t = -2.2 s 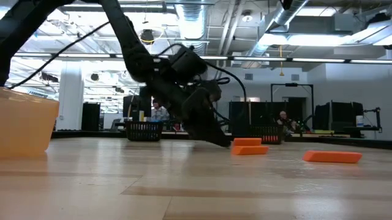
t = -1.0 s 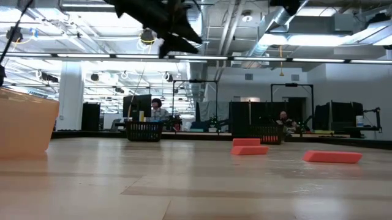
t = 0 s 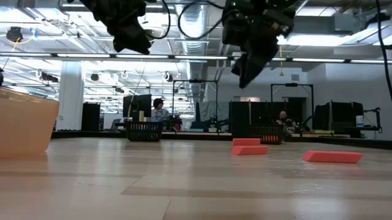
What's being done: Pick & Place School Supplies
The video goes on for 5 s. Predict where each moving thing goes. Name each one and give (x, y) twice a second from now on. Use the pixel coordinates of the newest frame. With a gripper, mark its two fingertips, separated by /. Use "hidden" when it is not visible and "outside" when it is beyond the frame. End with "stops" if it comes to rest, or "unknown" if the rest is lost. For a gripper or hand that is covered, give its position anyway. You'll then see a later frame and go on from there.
pink eraser: (247, 143) (247, 143) (247, 143) (247, 143) (247, 143) (247, 143) (246, 143) (244, 139) (244, 115) (260, 103) (264, 125)
robot's left gripper: (149, 54)/(150, 48) (147, 57)/(150, 51) (147, 58)/(150, 52) (147, 58)/(149, 52) (147, 58)/(149, 52) (147, 58)/(149, 52) (147, 58)/(149, 52) (147, 58)/(149, 53) (146, 61)/(149, 56) (145, 70)/(149, 66) (146, 69)/(150, 65)
robot's right gripper: (243, 88)/(239, 94) (250, 122)/(243, 126) (250, 125)/(243, 129) (251, 136)/(244, 139) (251, 134)/(244, 139) (250, 142)/(240, 148) (246, 155)/(241, 158) (238, 152)/(238, 153) (243, 122)/(243, 122) (261, 106)/(261, 107) (264, 115)/(267, 117)

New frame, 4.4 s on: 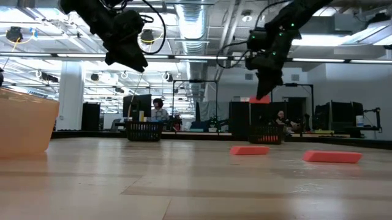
pink eraser: (260, 99) (263, 121) (266, 138) stops
robot's left gripper: (143, 72)/(146, 67) (147, 69)/(150, 65) (152, 64)/(155, 59) (159, 55)/(163, 50) (164, 49)/(166, 42) (167, 40)/(167, 38) (169, 39)/(170, 38) (171, 36)/(171, 36) (175, 39)/(175, 39) (184, 55)/(184, 54) (185, 56)/(185, 56)
robot's right gripper: (257, 104)/(258, 105) (266, 115)/(267, 116) (253, 108)/(258, 114) (229, 90)/(232, 100) (231, 71)/(234, 82) (234, 59)/(237, 61) (214, 68)/(216, 70) (235, 93)/(235, 93) (299, 112)/(299, 112) (316, 123)/(316, 123) (327, 155)/(327, 155)

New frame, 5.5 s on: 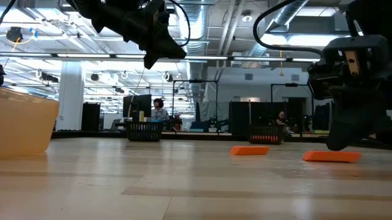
robot's right gripper: (326, 162)/(326, 162) (313, 161)/(313, 161) (322, 154)/(322, 154) (331, 163)/(331, 163) (306, 149)/(306, 149) (317, 150)/(317, 150) (325, 157)/(325, 157) (283, 116)/(283, 116) (345, 156)/(345, 156) (323, 150)/(323, 150) (318, 168)/(318, 168)

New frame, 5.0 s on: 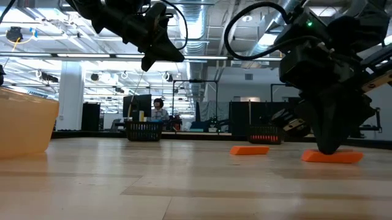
pink eraser: (332, 156) (328, 156) (324, 153) (323, 151) (323, 151) (323, 151) (328, 151) (335, 157) stops
robot's left gripper: (183, 60)/(183, 60) (182, 62)/(182, 62) (182, 62)/(182, 62) (181, 64)/(181, 64) (181, 65)/(181, 64) (178, 70)/(180, 65) (177, 71)/(179, 66) (177, 71)/(179, 66) (177, 71)/(179, 66) (177, 71)/(179, 66) (170, 84)/(172, 79)
robot's right gripper: (318, 168)/(318, 168) (304, 165)/(304, 165) (300, 169)/(300, 169) (257, 135)/(257, 135) (288, 97)/(286, 102) (317, 122)/(307, 136) (323, 150)/(312, 159) (322, 151)/(311, 159) (312, 158)/(311, 158) (319, 157)/(319, 157) (324, 168)/(324, 168)

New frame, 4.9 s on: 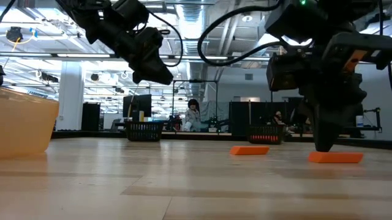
pink eraser: (335, 157) (321, 150) (321, 153) (320, 155) (318, 154) (317, 153) (318, 152) (311, 153) (308, 153) stops
robot's left gripper: (170, 83)/(172, 78) (173, 80)/(175, 75) (173, 80)/(175, 76) (175, 77)/(178, 72) (176, 76)/(178, 72) (176, 76)/(178, 72) (175, 77)/(178, 72) (174, 79)/(176, 74) (176, 76)/(179, 71) stops
robot's right gripper: (323, 167)/(323, 167) (305, 167)/(305, 167) (294, 161)/(294, 161) (293, 143)/(293, 143) (319, 167)/(319, 167) (317, 173)/(317, 173) (326, 183)/(326, 183) (313, 182)/(313, 182) (299, 139)/(299, 139) (310, 162)/(310, 162) (300, 166)/(300, 166)

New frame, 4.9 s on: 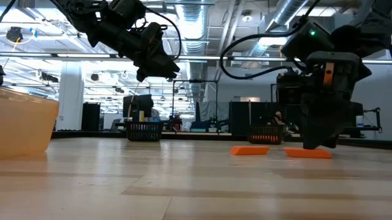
pink eraser: (307, 153) (300, 148) stops
robot's left gripper: (176, 76)/(179, 71) (176, 77)/(179, 71) (176, 77)/(179, 71) (176, 76)/(179, 71) (176, 76)/(179, 71) (177, 74)/(179, 68) (177, 70)/(179, 62) stops
robot's right gripper: (302, 166)/(302, 166) (290, 166)/(290, 166) (287, 164)/(287, 164) (265, 136)/(266, 138) (290, 105)/(295, 111) (276, 118)/(281, 122) (278, 122)/(282, 125) (295, 125)/(294, 127) (294, 124)/(292, 127) (293, 133)/(291, 134) (299, 168)/(296, 163)

